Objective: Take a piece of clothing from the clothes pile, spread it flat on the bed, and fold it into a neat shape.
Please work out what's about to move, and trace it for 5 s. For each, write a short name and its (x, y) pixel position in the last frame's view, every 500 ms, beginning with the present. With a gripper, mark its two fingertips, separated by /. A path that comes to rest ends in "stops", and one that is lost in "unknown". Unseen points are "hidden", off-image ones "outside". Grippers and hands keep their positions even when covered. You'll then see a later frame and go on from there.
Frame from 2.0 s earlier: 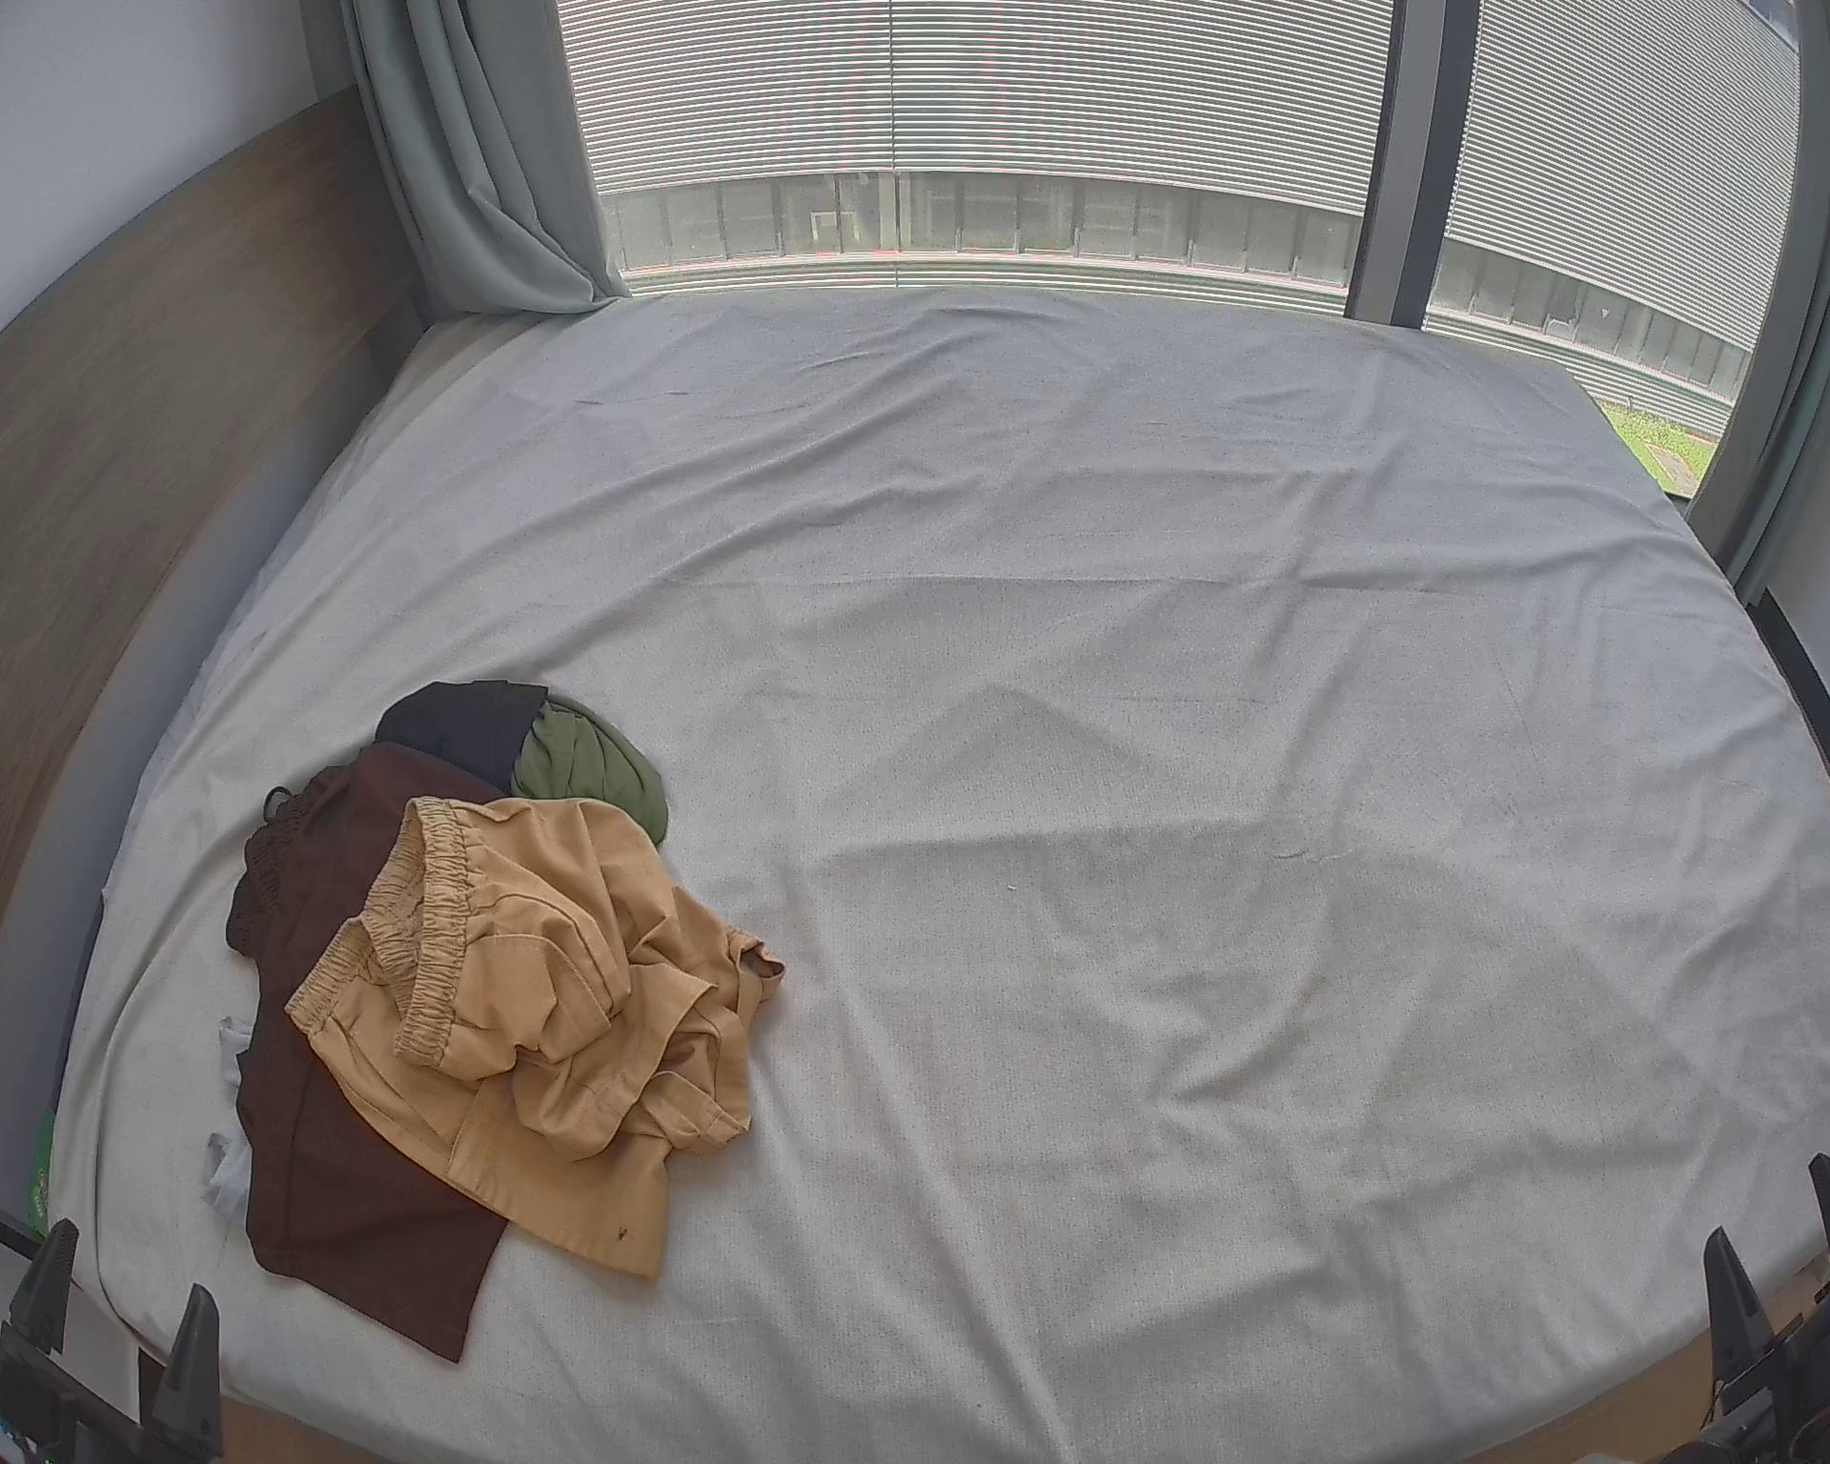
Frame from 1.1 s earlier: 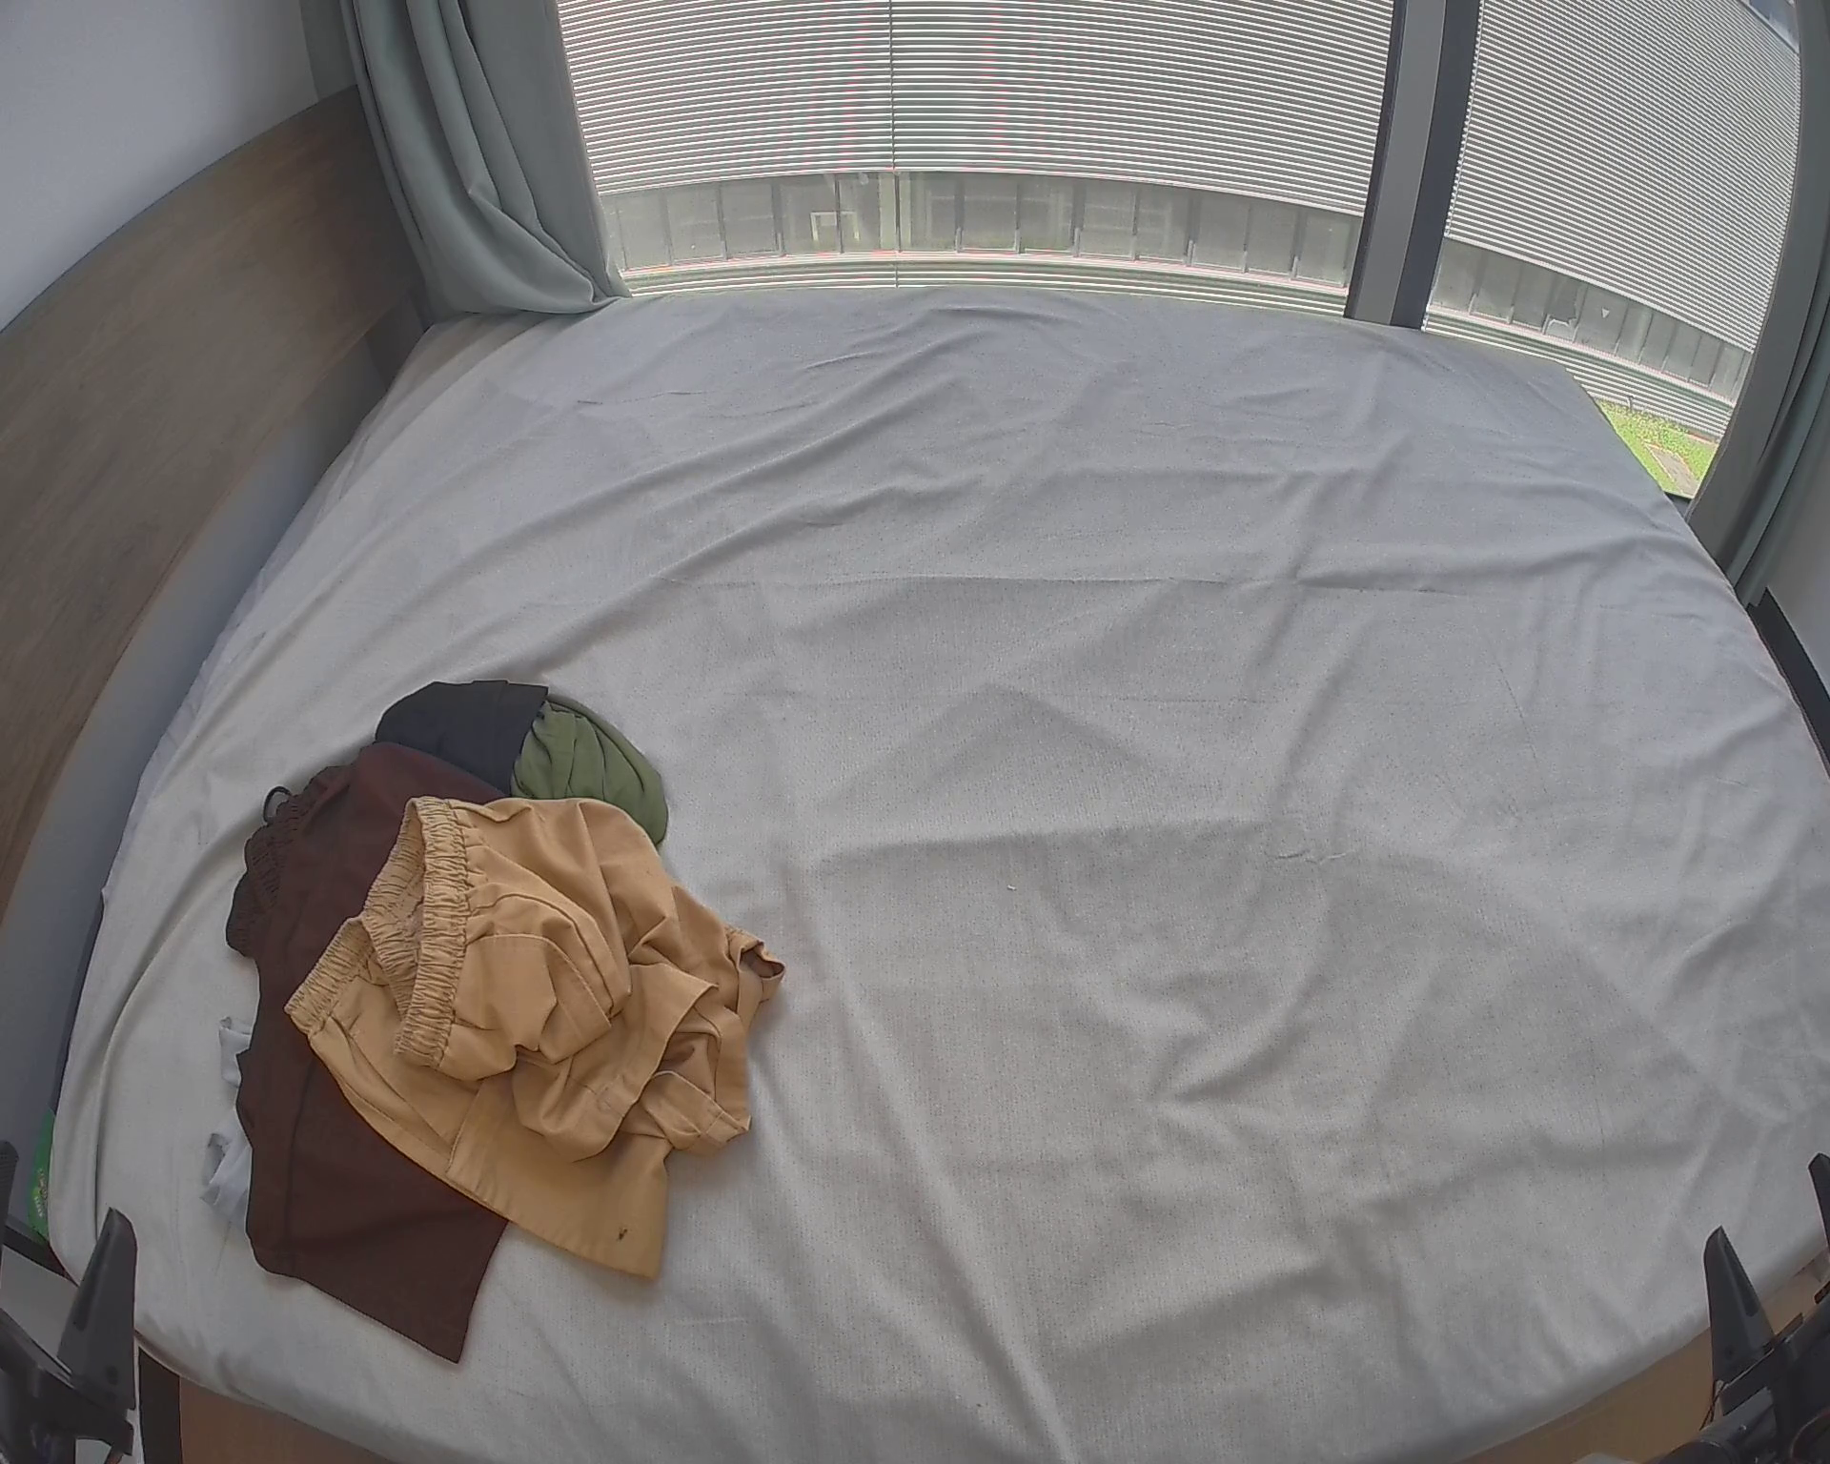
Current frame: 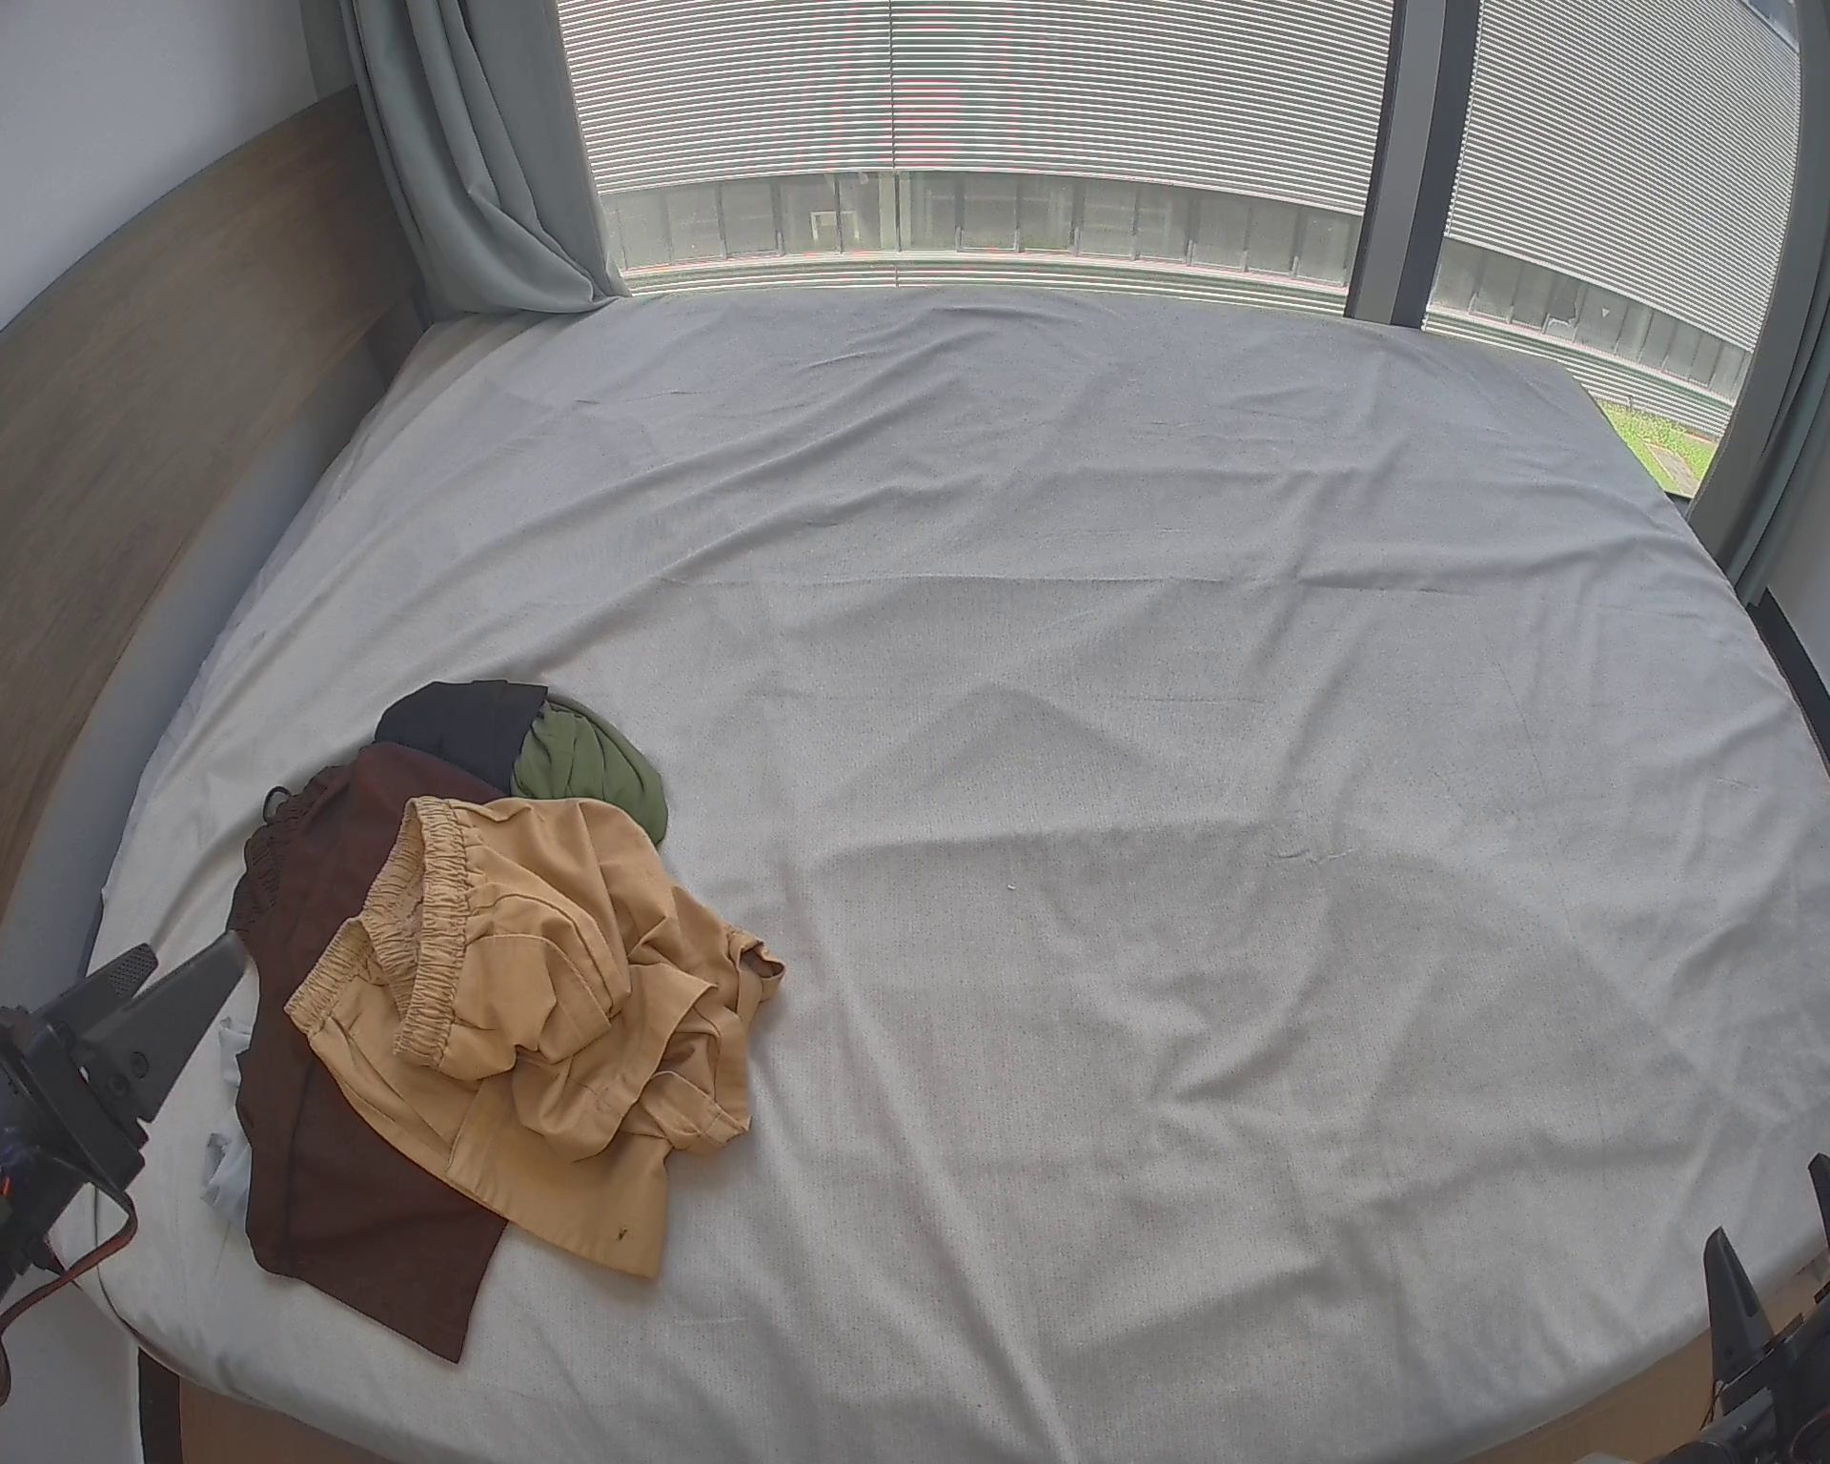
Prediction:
robot's left gripper: (152, 956)/(236, 951) (250, 935)/(329, 935) (299, 901)/(380, 882) (354, 908)/(435, 884) (375, 925)/(452, 900) (394, 937)/(468, 909) (430, 934)/(505, 910) (464, 934)/(537, 906) (505, 924)/(515, 921) (491, 905)/(495, 904) (470, 897)/(473, 895)

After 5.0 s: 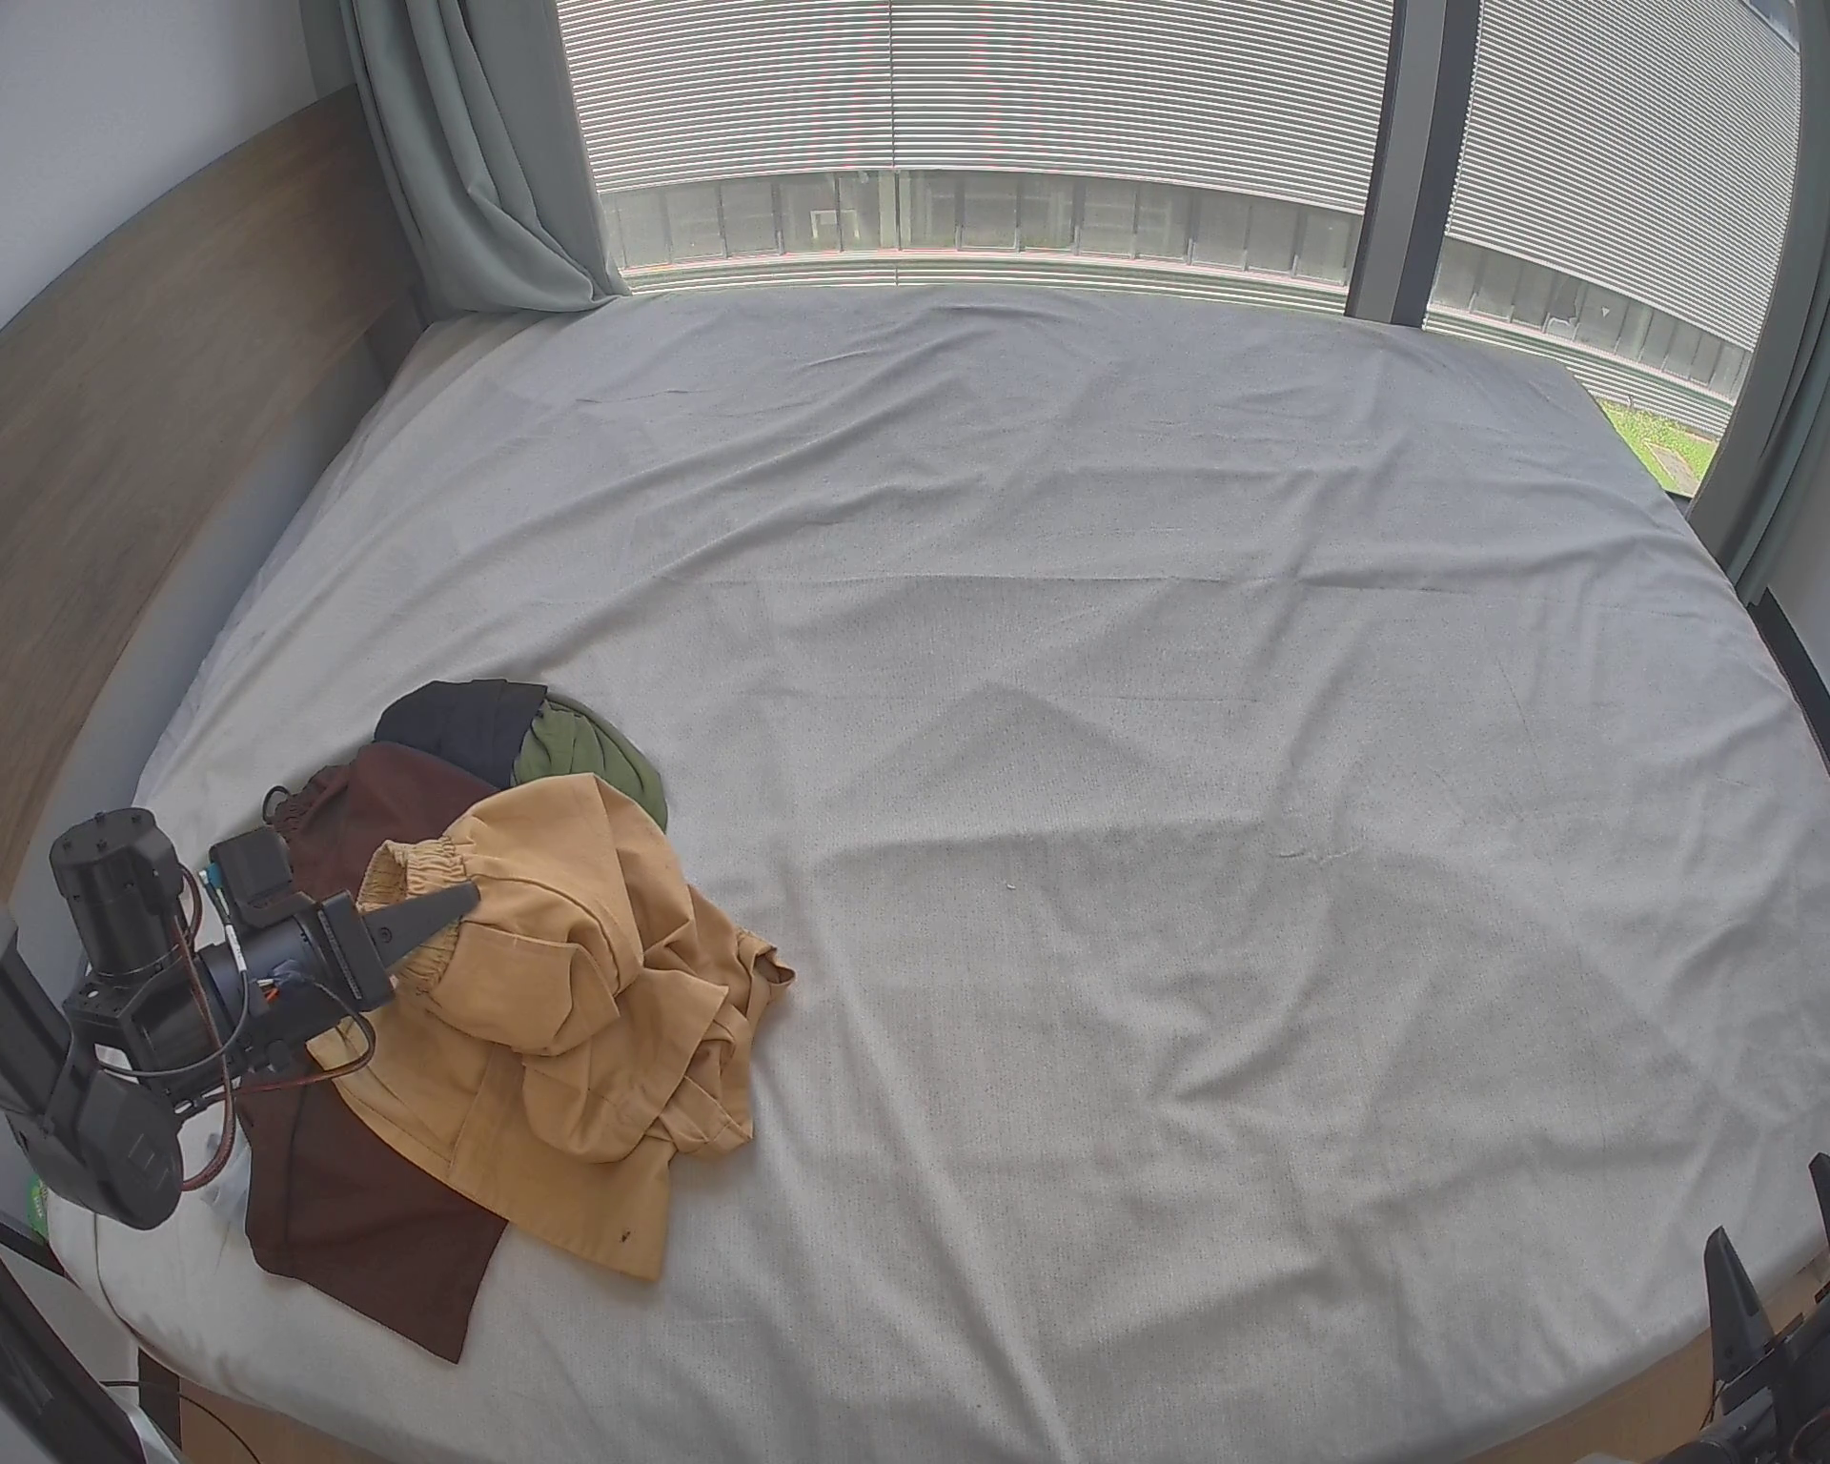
tan drawstring shorts: (549, 1015) (549, 1012) (549, 1009) (562, 984) (575, 959) (650, 943) (766, 933) (883, 922) (952, 932) (1018, 968) (1153, 995)
robot's left gripper: (470, 897)/(473, 895) (453, 879)/(456, 878) (427, 849)/(429, 847) (416, 786)/(418, 782) (437, 645)/(439, 638) (513, 533)/(515, 523) (597, 460)/(599, 448) (773, 455)/(777, 442) (1007, 521)/(1014, 510) (1245, 624)/(1253, 614) (1498, 685)/(1506, 674)

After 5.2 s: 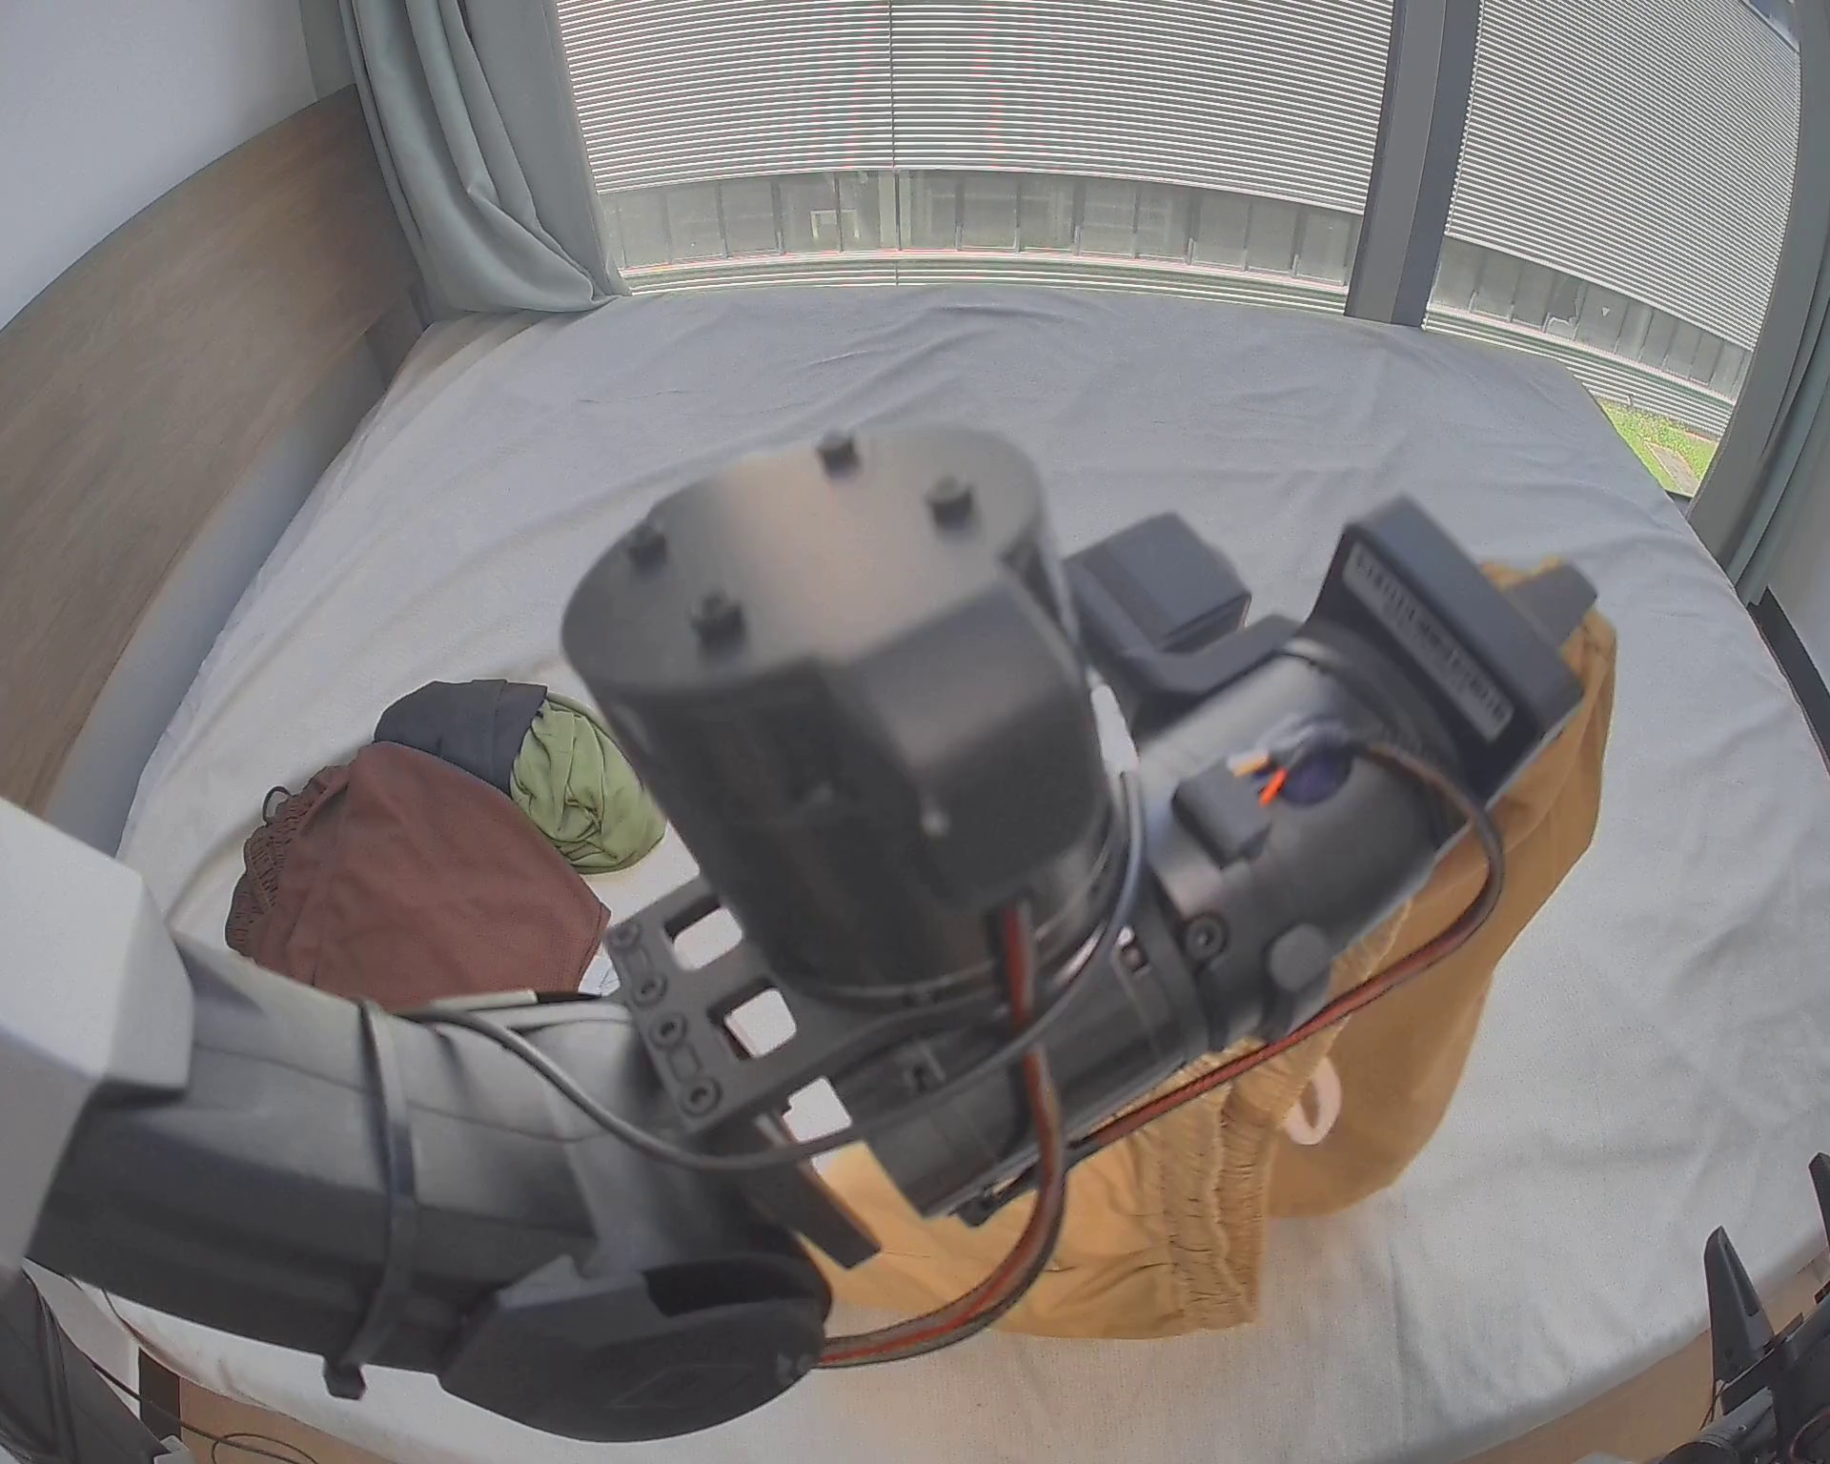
tan drawstring shorts: (1221, 1001) (1213, 937) (1149, 948) (1084, 996) (1052, 1010) (1029, 1006) (1006, 1002) (993, 1014) (983, 1030) (975, 1044) (975, 1044)
robot's left gripper: (1577, 582)/(1585, 570) (1359, 458)/(1363, 443) (1130, 642)/(1134, 632) (1074, 751)/(1080, 745) (950, 809)/(957, 807) (868, 830)/(875, 830) (734, 782)/(738, 781) (659, 841)/(662, 842) (612, 926)/(615, 930) (619, 943)/(623, 948) (615, 946)/(619, 950)

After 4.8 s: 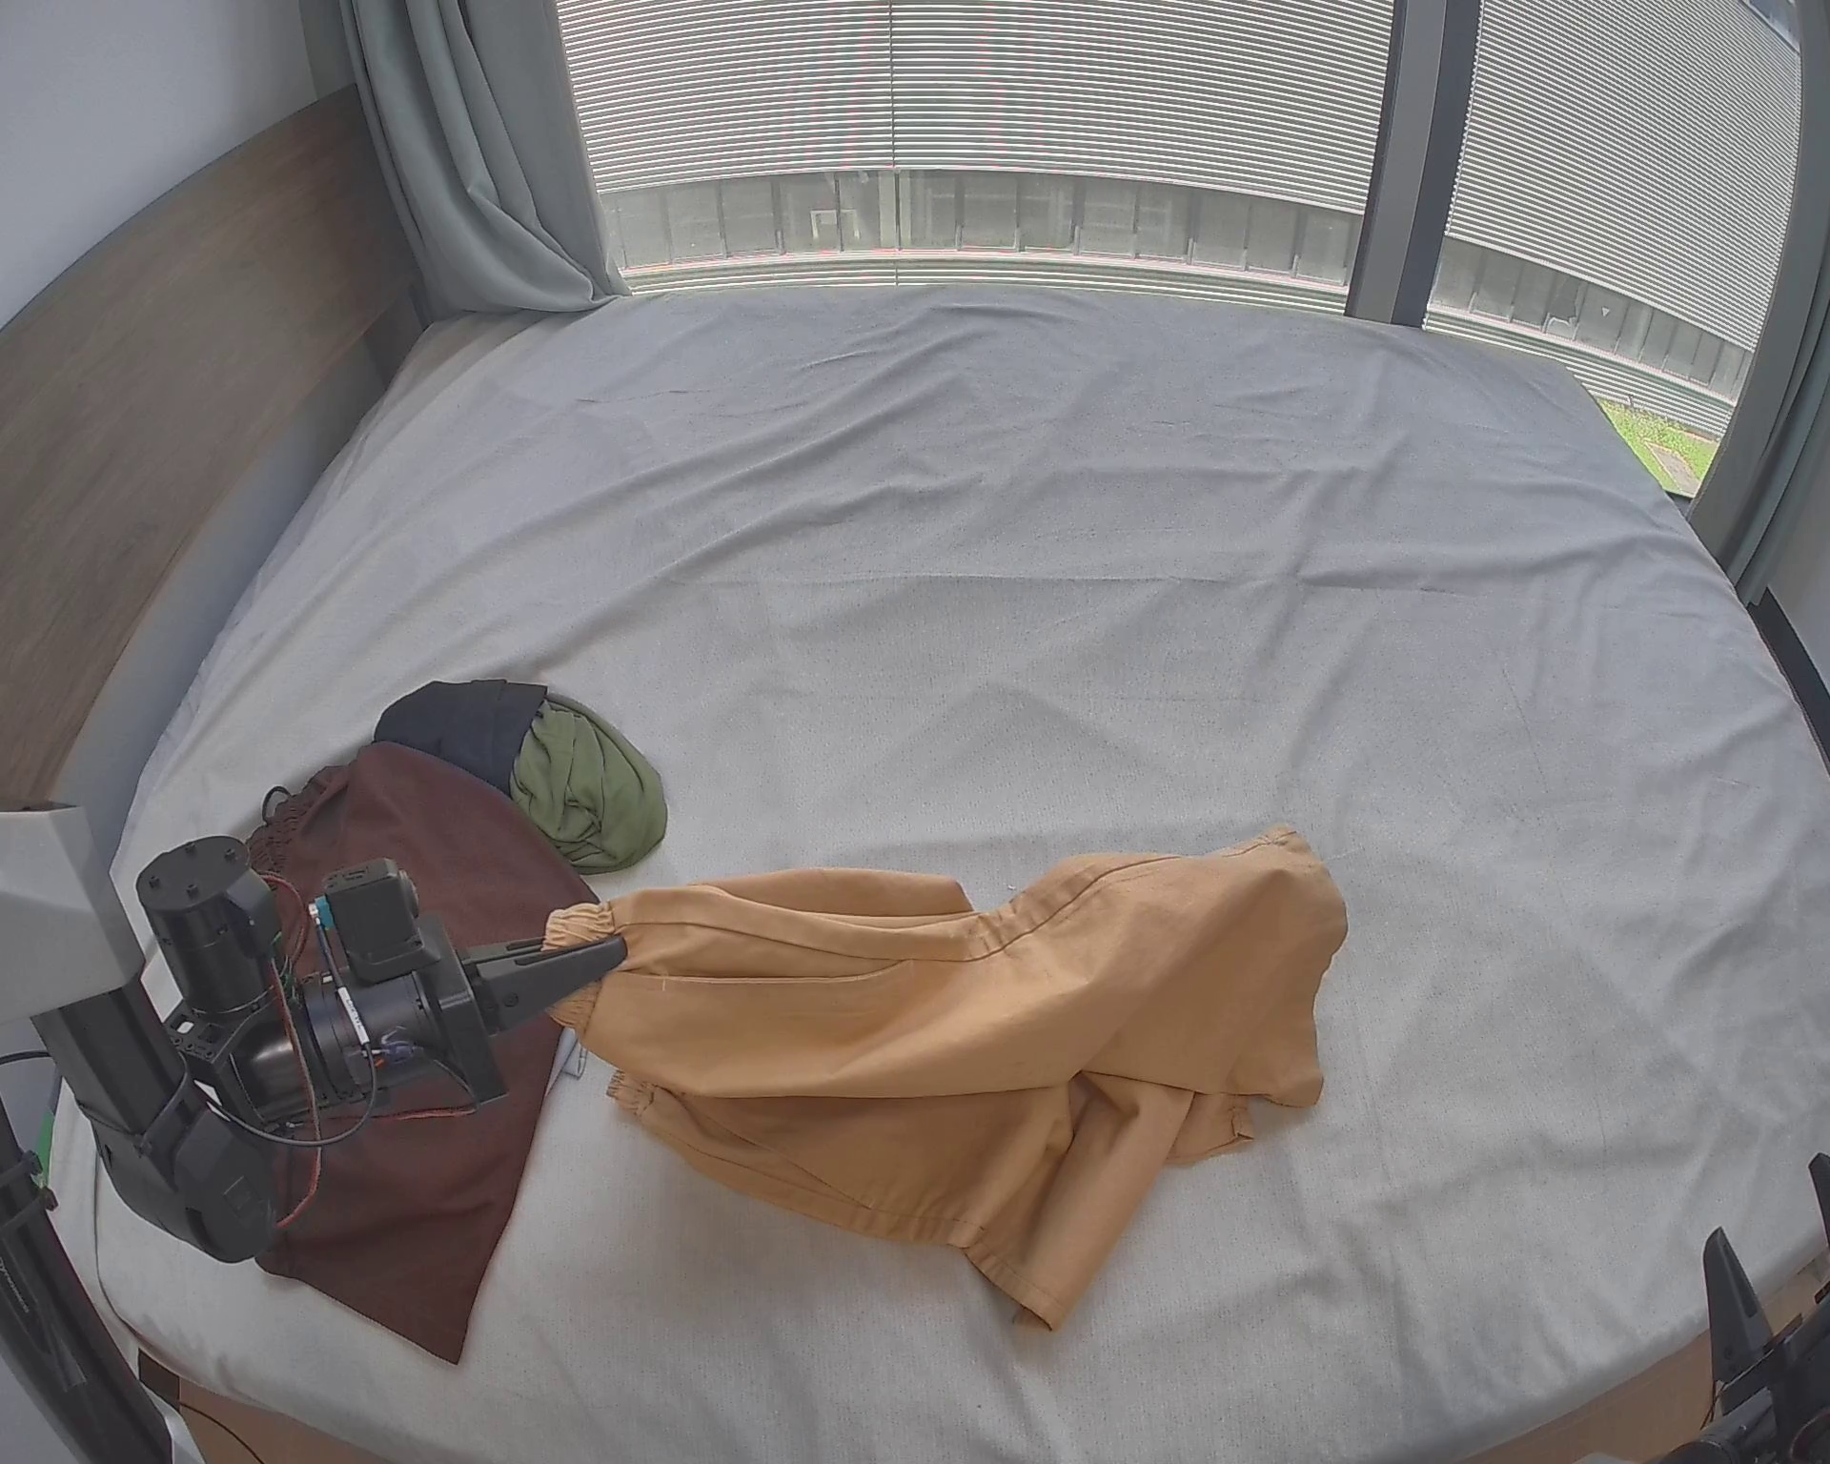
robot's right gripper: (1718, 1231)/(1816, 1158) (1816, 1144)/outside (1800, 1037)/outside (1727, 959)/(1792, 924) (1626, 942)/(1693, 919) (1528, 880)/(1592, 870) (1451, 845)/(1506, 855) (1404, 840)/(1459, 857) (1342, 856)/(1397, 879) (1305, 869)/(1353, 898) (1279, 918)/(1303, 931)

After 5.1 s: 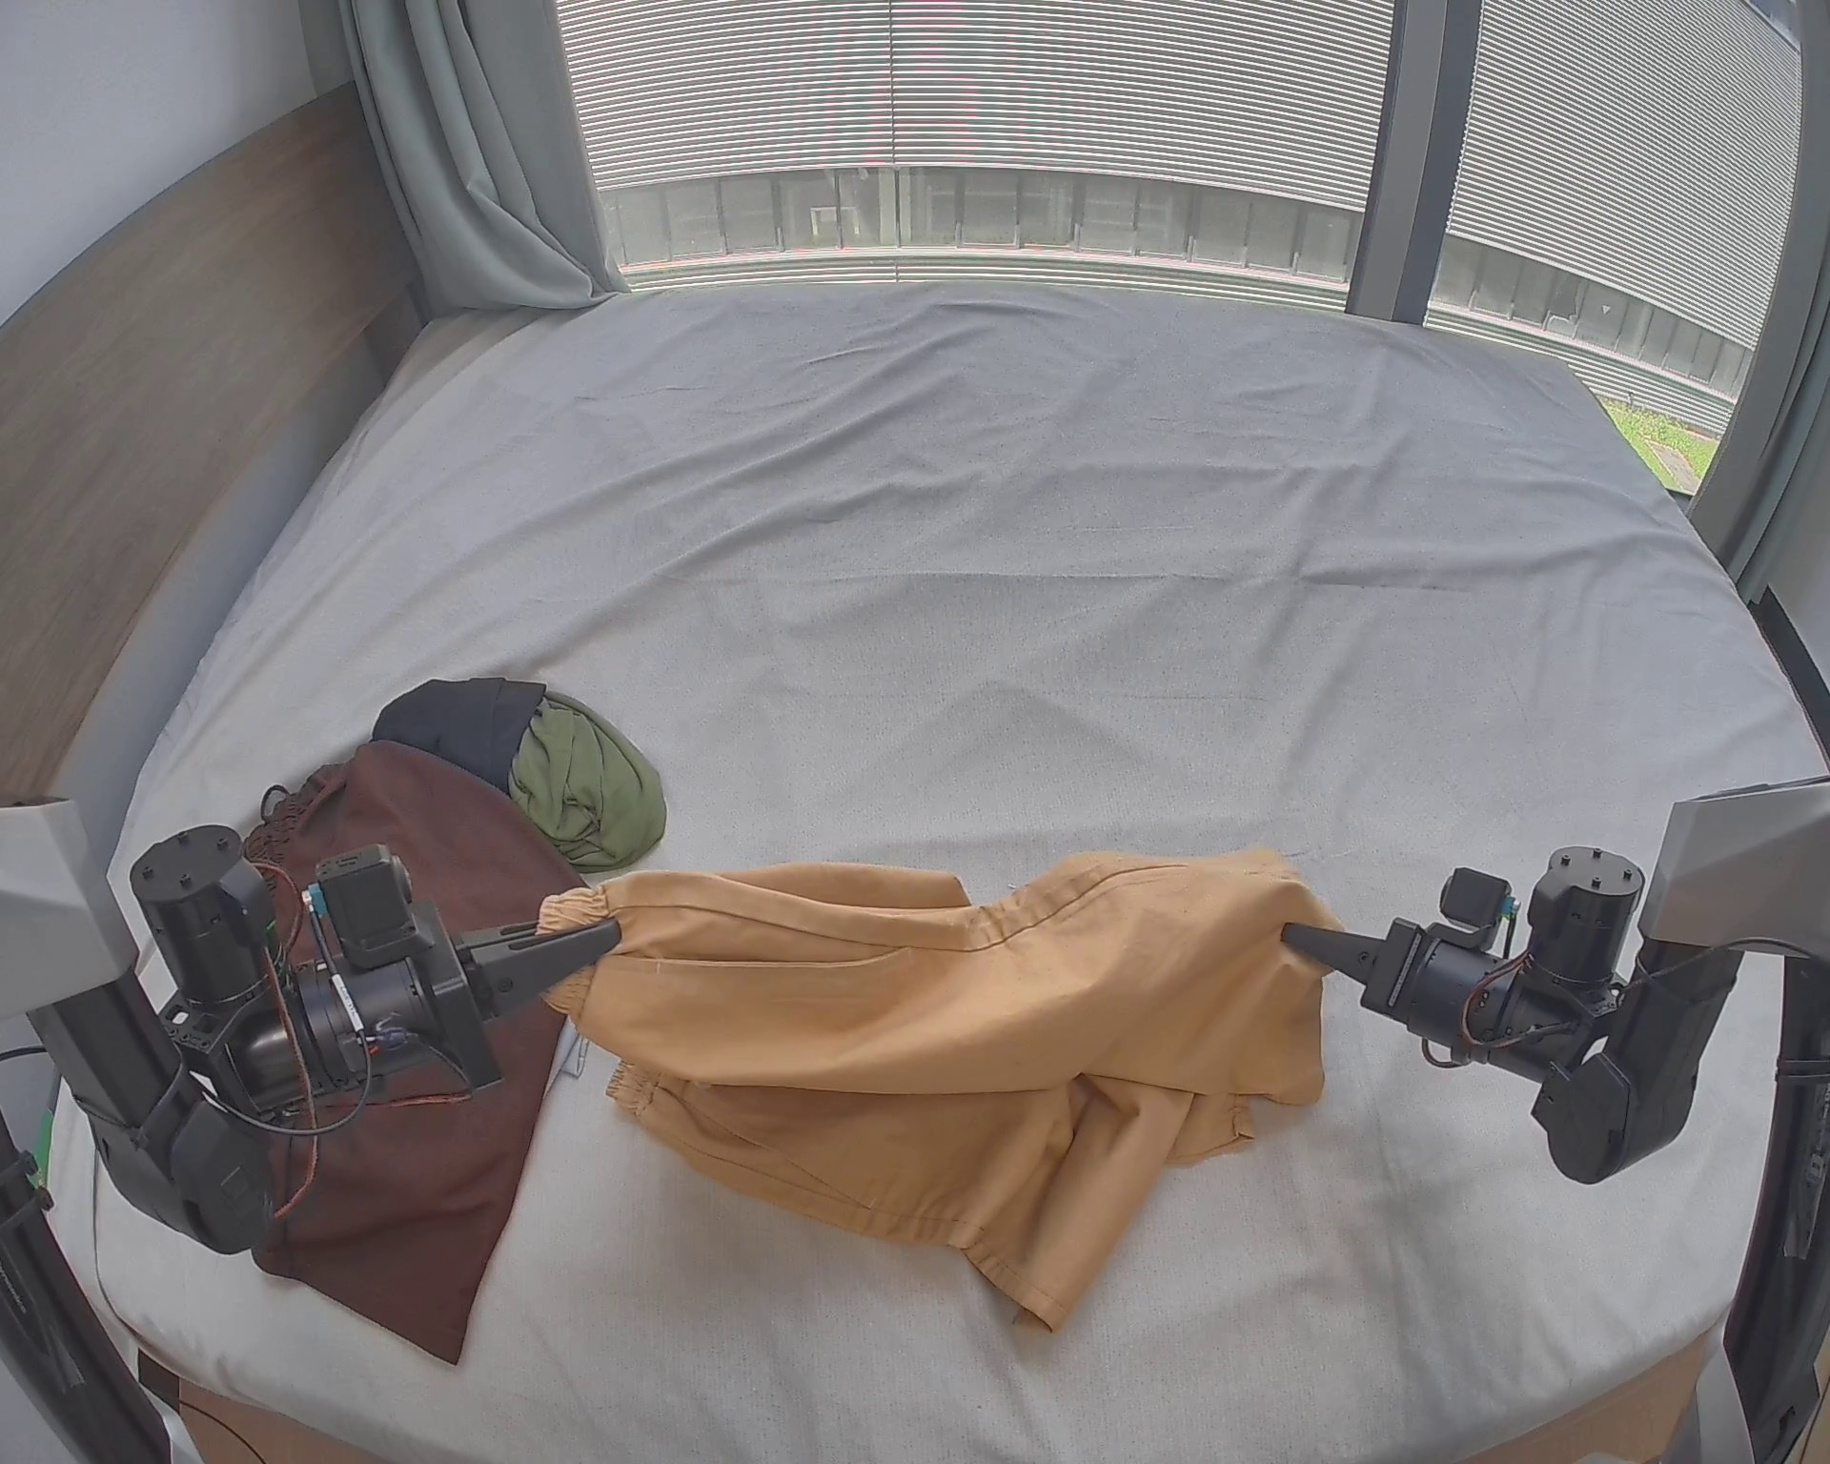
tan drawstring shorts: (969, 1041) (955, 1045) (935, 1052) (935, 1052) (935, 1052) (935, 1051) (935, 1050) (935, 1049) (937, 1048) (935, 1040) (931, 1030)
robot's left gripper: (610, 928)/(614, 932) (598, 907)/(601, 911) (582, 889)/(585, 892) (581, 892)/(585, 896) (581, 893)/(585, 896) (581, 892)/(585, 896) (582, 892)/(585, 896) (581, 891)/(585, 894) (581, 890)/(584, 893) (583, 886)/(587, 889) (580, 868)/(584, 871)
robot's right gripper: (1288, 926)/(1295, 930) (1268, 1036)/(1270, 1037) (1212, 1169)/(1214, 1168) (1187, 1158)/(1236, 1147) (1193, 1075)/(1244, 1078) (1202, 1040)/(1248, 1045) (1193, 1017)/(1237, 1025) (1189, 1016)/(1234, 1026) (1214, 1020)/(1216, 1021) (1229, 996)/(1232, 996) (1236, 951)/(1238, 952)

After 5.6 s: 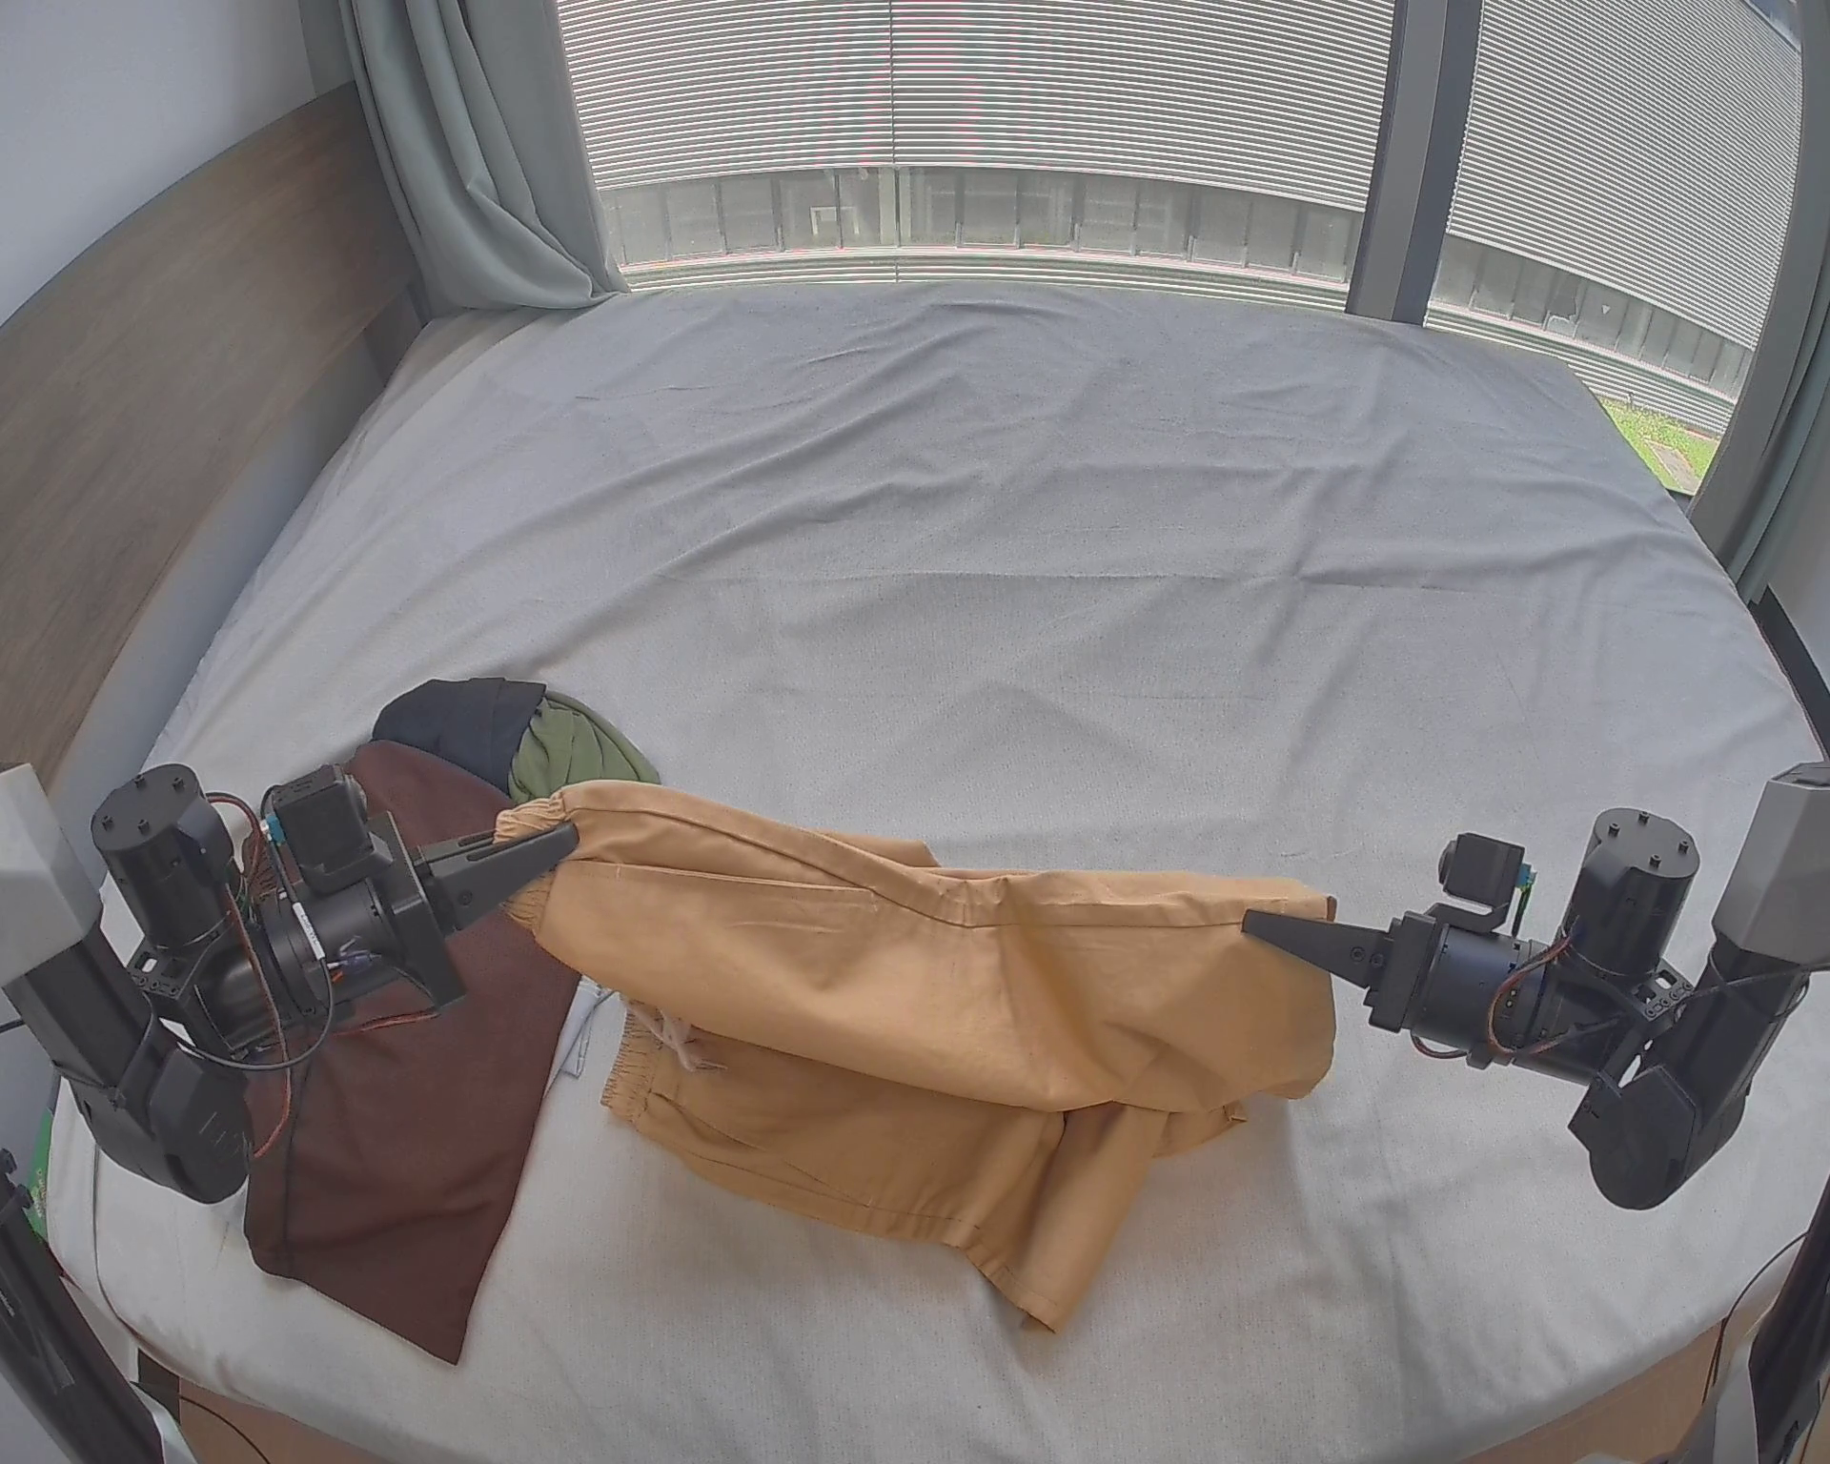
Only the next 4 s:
tan drawstring shorts: (926, 1018) (921, 987) (916, 965) (915, 946) (917, 926) (918, 916) (918, 912) (917, 910) (912, 896)
robot's left gripper: (566, 830)/(570, 834) (539, 783)/(542, 786) (527, 760)/(530, 763) (515, 741)/(518, 744) (495, 725)/(498, 728) (492, 723)/(495, 726) (487, 718)/(490, 720) (474, 710)/(477, 712) (472, 683)/(475, 683)
robot's right gripper: (1248, 915)/(1250, 915) (1279, 846)/(1281, 846) (1305, 802)/(1307, 802) (1329, 765)/(1329, 766) (1371, 726)/(1371, 727) (1384, 717)/(1385, 718) (1396, 707)/(1396, 708) (1408, 699)/(1409, 700) (1388, 653)/(1389, 654)

